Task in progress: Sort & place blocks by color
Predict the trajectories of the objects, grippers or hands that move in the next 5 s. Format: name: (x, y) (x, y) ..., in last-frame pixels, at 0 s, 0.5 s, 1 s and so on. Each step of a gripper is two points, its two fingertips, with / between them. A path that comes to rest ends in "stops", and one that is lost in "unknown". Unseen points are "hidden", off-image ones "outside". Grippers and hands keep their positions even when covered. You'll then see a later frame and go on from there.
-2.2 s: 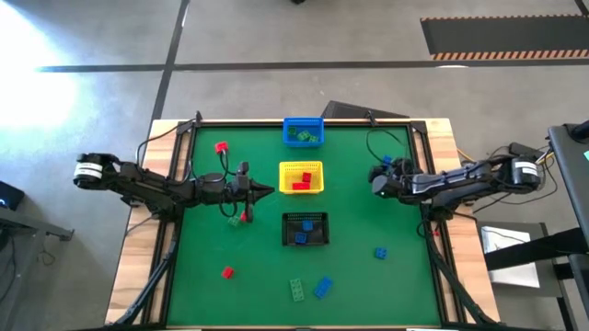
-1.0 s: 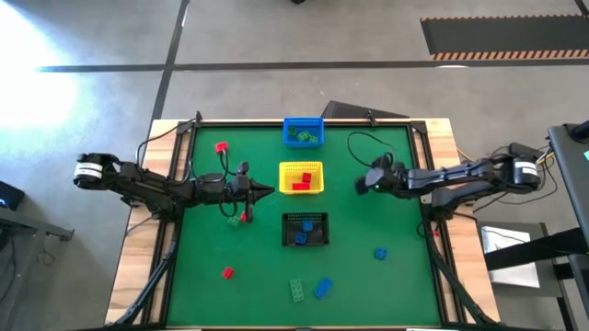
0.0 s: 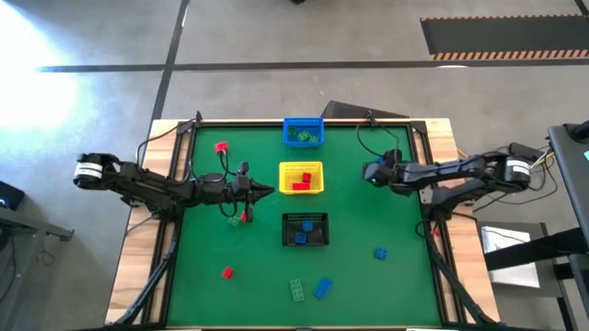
blue rectangular block: (378, 164) (367, 163) hidden hidden hidden (366, 165) (366, 165) (367, 167) hidden hidden (314, 216)
robot's right gripper: (376, 162)/(391, 162) (360, 166)/(373, 162) (355, 157)/(366, 150) (353, 155)/(357, 152) (365, 159)/(365, 159) (368, 168)/(370, 165) (365, 166)/(365, 154) (368, 171)/(367, 160) (366, 173)/(367, 166) (345, 194)/(346, 188) (314, 218)/(315, 211)

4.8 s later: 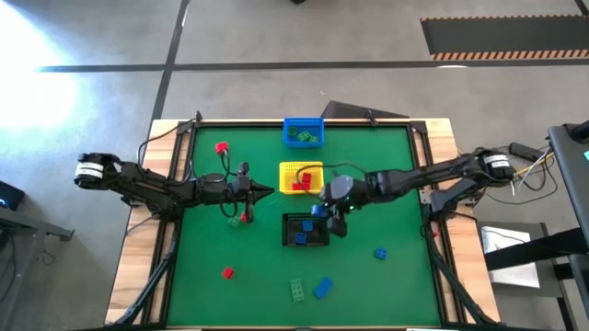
blue rectangular block: (319, 211) (306, 224) (308, 228) (315, 233) stops
robot's left gripper: (275, 190)/(275, 190) (275, 190)/(275, 190) (275, 190)/(275, 190) (275, 190)/(275, 190) (275, 190)/(275, 190) (275, 190)/(275, 190) (275, 190)/(275, 190) (275, 190)/(275, 190) (272, 213)/(272, 213) (256, 231)/(256, 231) (247, 234)/(246, 236)
robot's right gripper: (319, 215)/(320, 208) (306, 228)/(306, 221) (309, 231)/(309, 224) (313, 225)/(313, 215) (325, 213)/(325, 213) (330, 215)/(330, 215) (332, 218)/(332, 218) (345, 242)/(345, 242) (352, 247)/(352, 246) (348, 241)/(348, 241) (348, 241)/(348, 241)

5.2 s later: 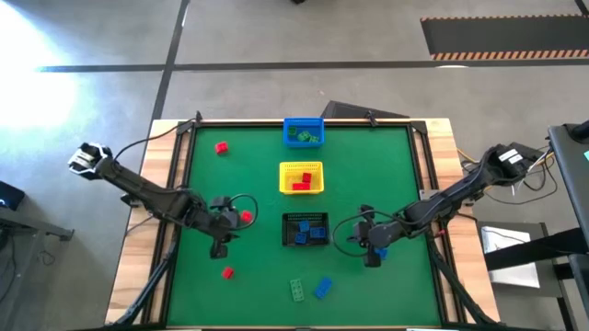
green block: hidden (235, 220) hidden hidden hidden (275, 166) (297, 132) hidden hidden (298, 130) (299, 130)
robot's left gripper: (239, 232)/(239, 238) (227, 232)/(225, 245) (233, 217)/(233, 231) (237, 217)/(235, 231) (238, 220)/(237, 227) (279, 163)/(281, 170) (297, 131)/(299, 137) (296, 130)/(299, 135) (293, 128)/(296, 133) (295, 129)/(298, 134) (297, 129)/(300, 134)

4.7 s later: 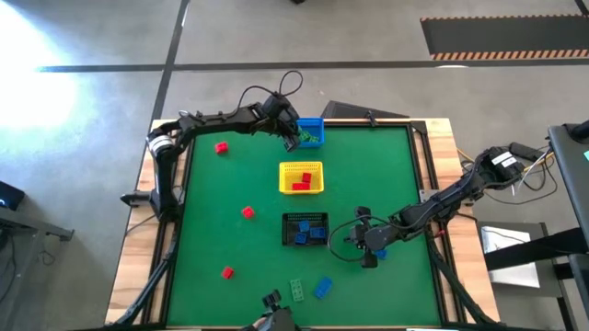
long blue block: (323, 287) (323, 287) (323, 287) (323, 287) (323, 287) (323, 287) (323, 287) (323, 287) (323, 286) (322, 286) (317, 272)
robot's left gripper: (296, 128)/(299, 133) (297, 128)/(300, 133) (298, 128)/(300, 132) (298, 120)/(302, 128) (285, 131)/(286, 131) (264, 161)/(264, 161) (255, 168)/(255, 168) (251, 171)/(251, 171) stops
robot's right gripper: (345, 242)/(345, 241) (345, 241)/(345, 241) (345, 241)/(345, 241) (345, 241)/(345, 241) (342, 241)/(342, 241) (339, 242)/(339, 241) (340, 252)/(338, 242) (346, 265)/(343, 246) (341, 288)/(333, 267) (329, 294)/(320, 278) (325, 291)/(317, 278)

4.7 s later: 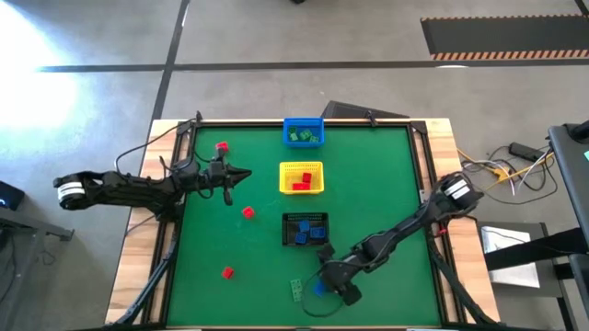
long blue block: (322, 286) (314, 263) (305, 240) (302, 226) stops
red square block: (248, 212) (248, 212) (248, 212) (248, 212) (248, 212) (248, 212) (253, 207) (266, 192) (280, 177) (290, 170) (293, 174)
robot's left gripper: (252, 173)/(252, 173) (252, 173)/(252, 173) (252, 173)/(252, 173) (253, 177)/(253, 177) (262, 192)/(262, 192) (249, 209)/(251, 216) (247, 205)/(254, 218) (252, 208)/(254, 214) (276, 174)/(279, 181) (297, 171)/(299, 177) (296, 169)/(300, 178)
robot's right gripper: (327, 291)/(319, 278) (325, 289)/(320, 279) (304, 256)/(302, 248) (307, 232)/(308, 223) (320, 225)/(320, 219) (342, 220)/(342, 219) stops

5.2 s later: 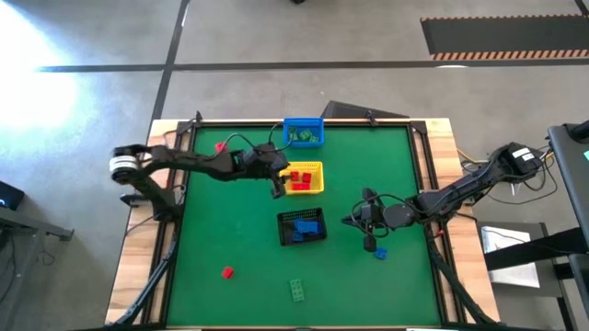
red square block: (221, 147) hidden hidden hidden hidden (223, 147) (241, 144) hidden hidden (290, 177) (290, 177)
robot's left gripper: (291, 165)/(294, 175) (247, 153)/(251, 160) (225, 144)/(226, 145) (223, 139)/(227, 149) (224, 142)/(228, 152) (223, 146)/(225, 152) (253, 145)/(254, 151) (298, 168)/(298, 175) (307, 169)/(307, 178) (301, 165)/(302, 175) (279, 175)/(279, 178)

